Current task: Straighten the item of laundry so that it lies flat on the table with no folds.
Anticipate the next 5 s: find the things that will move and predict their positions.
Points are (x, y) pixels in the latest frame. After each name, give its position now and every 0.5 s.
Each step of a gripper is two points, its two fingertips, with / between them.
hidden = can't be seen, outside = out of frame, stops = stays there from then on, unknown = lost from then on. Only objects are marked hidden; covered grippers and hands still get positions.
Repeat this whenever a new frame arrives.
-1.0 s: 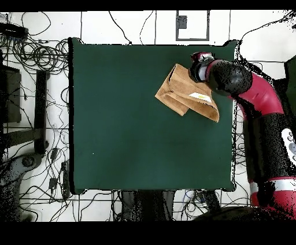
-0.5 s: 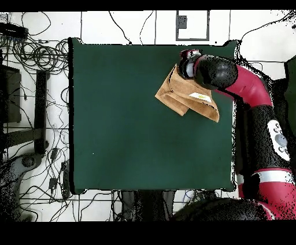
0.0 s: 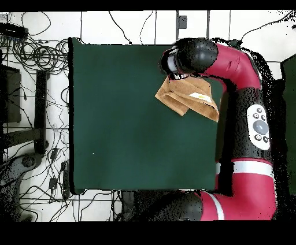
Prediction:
gripper: (171, 63)/(173, 73) (180, 57)/(182, 68) (181, 63)/(183, 73) (176, 66)/(178, 76) (174, 70)/(176, 79) (171, 75)/(172, 84) (169, 83)/(170, 92) (168, 85)/(169, 94) (170, 89)/(172, 97) (171, 90)/(172, 99) (171, 93)/(172, 98)

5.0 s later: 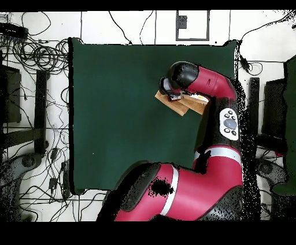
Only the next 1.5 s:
gripper: (170, 91)/(172, 99) (170, 96)/(170, 96) (171, 96)/(171, 96) (179, 102)/(179, 102)

